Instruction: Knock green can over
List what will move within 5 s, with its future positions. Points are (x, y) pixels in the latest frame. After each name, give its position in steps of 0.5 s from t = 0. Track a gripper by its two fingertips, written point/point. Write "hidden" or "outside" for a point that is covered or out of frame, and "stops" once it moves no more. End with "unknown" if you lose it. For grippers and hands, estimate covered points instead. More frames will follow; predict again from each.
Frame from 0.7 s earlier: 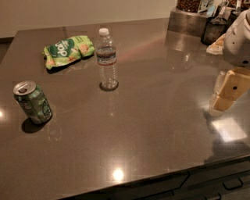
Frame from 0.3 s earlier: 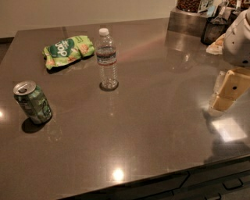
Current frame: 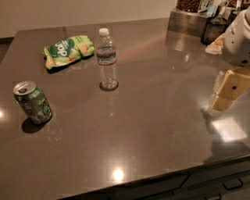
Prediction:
green soda can: (33, 103) (33, 103) (33, 103) (33, 103) (33, 103) (33, 103) (33, 103) (33, 103) (33, 103) (33, 103) (41, 98)
robot gripper: (212, 112)/(206, 50) (193, 115)/(187, 51) (160, 117)/(160, 53) (120, 118)/(133, 56) (84, 117)/(112, 59) (52, 114)/(84, 58) (28, 114)/(62, 60) (17, 120)/(49, 64) (13, 121)/(41, 68) (14, 115)/(33, 77) (26, 103)/(38, 78)

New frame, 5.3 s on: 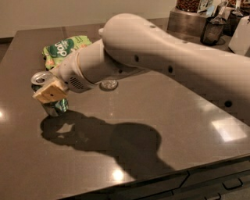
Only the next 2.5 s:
green soda can: (50, 94) (71, 92) (93, 90) (102, 98) (109, 104) (111, 108)
robot gripper: (35, 96)/(47, 74) (58, 96)/(67, 75) (81, 96)/(87, 75) (93, 107)/(95, 83) (102, 114)/(102, 89) (103, 119)/(102, 94)

